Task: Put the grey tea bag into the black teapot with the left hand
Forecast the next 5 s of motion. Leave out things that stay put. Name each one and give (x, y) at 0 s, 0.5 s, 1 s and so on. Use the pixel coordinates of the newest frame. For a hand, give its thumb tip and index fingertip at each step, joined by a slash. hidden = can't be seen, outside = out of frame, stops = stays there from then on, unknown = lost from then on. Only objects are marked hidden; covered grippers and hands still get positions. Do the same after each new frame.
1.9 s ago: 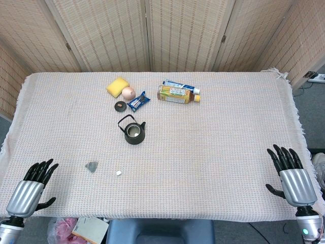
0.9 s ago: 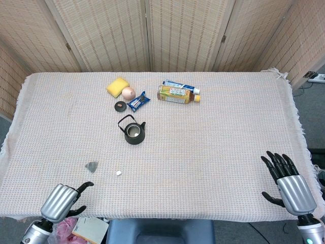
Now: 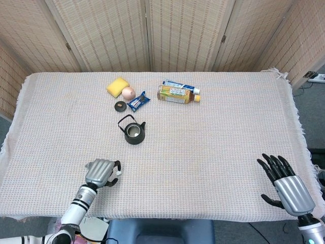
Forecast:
grey tea bag: (92, 166) hidden (92, 166) (92, 166) (92, 166) (92, 166) (92, 166) (93, 165) (139, 157) hidden (157, 137)
left robot hand: (117, 179)/(119, 170) (110, 175)/(112, 166) (116, 178)/(118, 170) (117, 177)/(118, 169) (118, 175)/(118, 169) (118, 175)/(119, 170) (118, 172)/(119, 168) (118, 165)/(119, 161) (126, 147)/(127, 142) (135, 142)/(137, 138) (144, 135)/(145, 131)
right robot hand: (262, 195)/(257, 160) (260, 194)/(255, 159) (261, 196)/(256, 160) (261, 195)/(257, 160) (262, 195)/(258, 160) (262, 195)/(258, 159) (262, 195)/(258, 160) (262, 195)/(258, 160) (266, 192)/(265, 156) (269, 189)/(270, 152) (271, 186)/(273, 149)

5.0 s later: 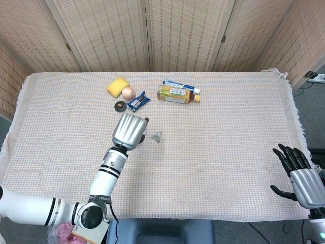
grey tea bag: (157, 137) (141, 147) (136, 138) (133, 138) (136, 130) (139, 126) (132, 136) (133, 131) stops
left robot hand: (144, 135)/(145, 131) (145, 131)/(147, 126) (144, 124)/(145, 120) (139, 121)/(140, 116) (135, 118)/(136, 114) (132, 116)/(133, 113) (130, 117)/(131, 113) (132, 118)/(134, 114) (128, 128)/(130, 123) (120, 142)/(122, 136) (117, 145)/(124, 131)
right robot hand: (271, 186)/(273, 149) (271, 182)/(274, 145) (270, 179)/(273, 143) (269, 178)/(272, 142) (269, 178)/(271, 142) (268, 178)/(271, 142) (267, 178)/(269, 142) (267, 178)/(269, 142) (267, 179)/(269, 144) (264, 182)/(265, 147) (265, 182)/(266, 146)

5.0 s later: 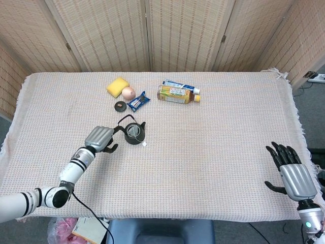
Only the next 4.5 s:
left robot hand: (117, 145)/(124, 131) (118, 153)/(125, 130) (119, 149)/(126, 130) (120, 146)/(129, 129) (122, 146)/(130, 129) (122, 148)/(130, 131) (124, 150)/(131, 133) (126, 151)/(133, 133) (113, 159)/(121, 136) (64, 172)/(64, 143)

